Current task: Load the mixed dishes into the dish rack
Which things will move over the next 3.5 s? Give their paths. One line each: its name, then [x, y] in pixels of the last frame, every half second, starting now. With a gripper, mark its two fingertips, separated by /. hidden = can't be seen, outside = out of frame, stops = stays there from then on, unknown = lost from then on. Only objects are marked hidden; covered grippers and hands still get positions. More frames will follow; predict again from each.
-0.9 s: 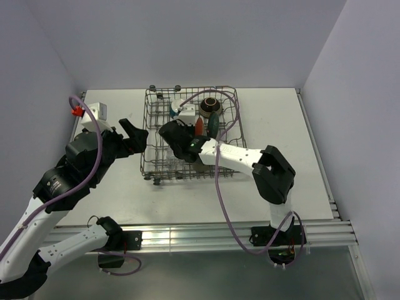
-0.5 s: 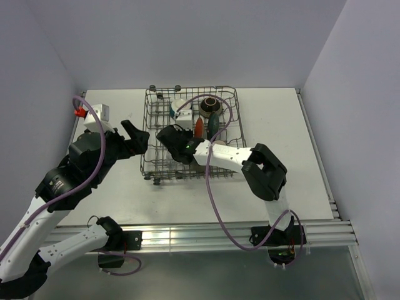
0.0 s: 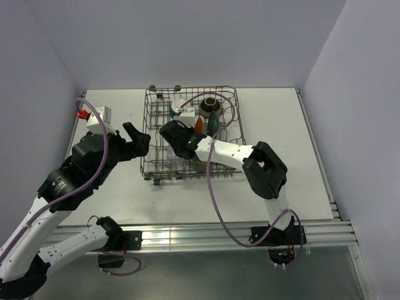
robot's left gripper: [125, 139]/[148, 135] [126, 143]/[148, 139] [134, 158]/[156, 154] [142, 174]/[160, 169] [150, 188]/[162, 184] [159, 197]/[165, 194] [170, 200]/[171, 202] [171, 201]/[159, 208]
robot's right gripper: [184, 135]/[188, 135] [180, 140]/[195, 141] [184, 146]/[206, 147] [195, 175]/[217, 174] [206, 190]/[225, 190] [209, 189]/[218, 188] [226, 181]/[226, 177] [223, 180]/[227, 179]

